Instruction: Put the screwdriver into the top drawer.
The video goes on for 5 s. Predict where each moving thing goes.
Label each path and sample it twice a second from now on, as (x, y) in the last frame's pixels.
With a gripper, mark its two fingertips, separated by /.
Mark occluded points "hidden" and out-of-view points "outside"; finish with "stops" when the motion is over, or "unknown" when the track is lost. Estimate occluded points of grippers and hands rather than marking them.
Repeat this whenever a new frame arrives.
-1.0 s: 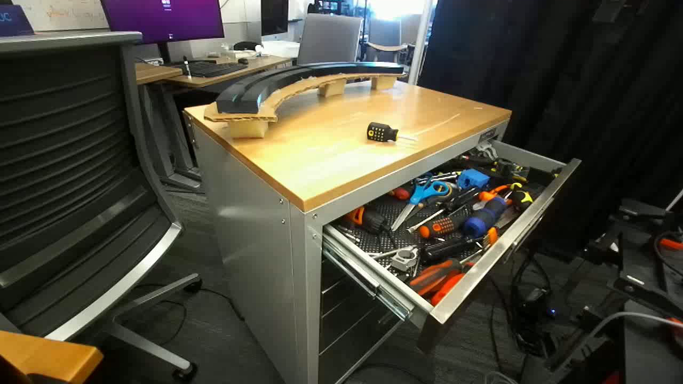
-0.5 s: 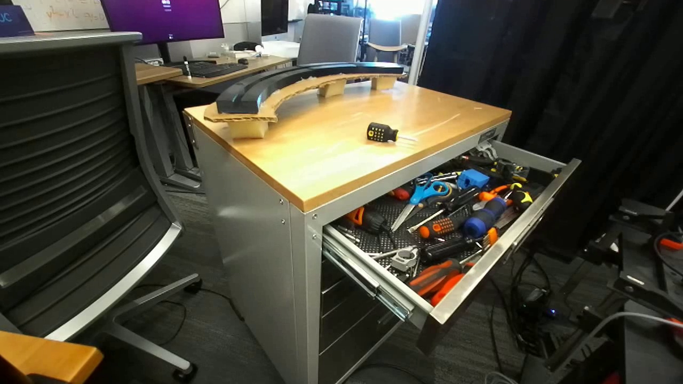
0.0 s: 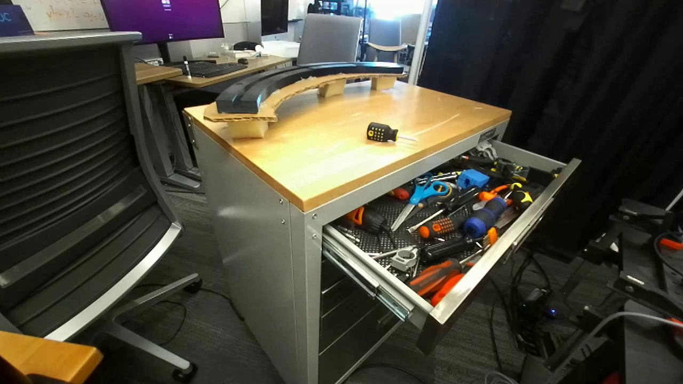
stubby black and yellow screwdriver: (386, 133) (386, 133) (386, 133) (386, 133) (387, 134) (398, 138) (451, 160) (435, 229) (431, 236) (430, 238) (412, 226)
black-fronted metal tool drawer: (450, 226) (450, 226) (450, 226) (450, 226) (450, 226) (450, 226) (450, 226) (450, 226) (450, 226) (450, 226) (433, 217)
gripper: (567, 30)/(567, 15) (471, 45)/(476, 38) (401, 95)/(404, 100) (360, 120)/(356, 128) (372, 131)/(368, 137) (382, 138)/(379, 142) (435, 158)/(436, 162) (477, 163)/(479, 173) (565, 207)/(555, 216) (563, 242)/(550, 250) (528, 223)/(528, 223)

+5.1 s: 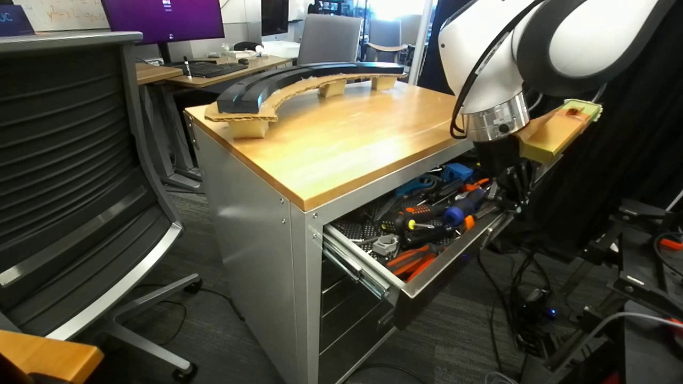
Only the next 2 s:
stubby black and yellow screwdriver: (409, 224) (386, 207) hidden hidden hidden
black-fronted metal tool drawer: (430, 215) (402, 199) (382, 189) stops
gripper: (522, 219)/(522, 219) (474, 195)/(474, 195) (450, 182)/(450, 183) (448, 175)/(444, 181) (443, 107)/(429, 129)

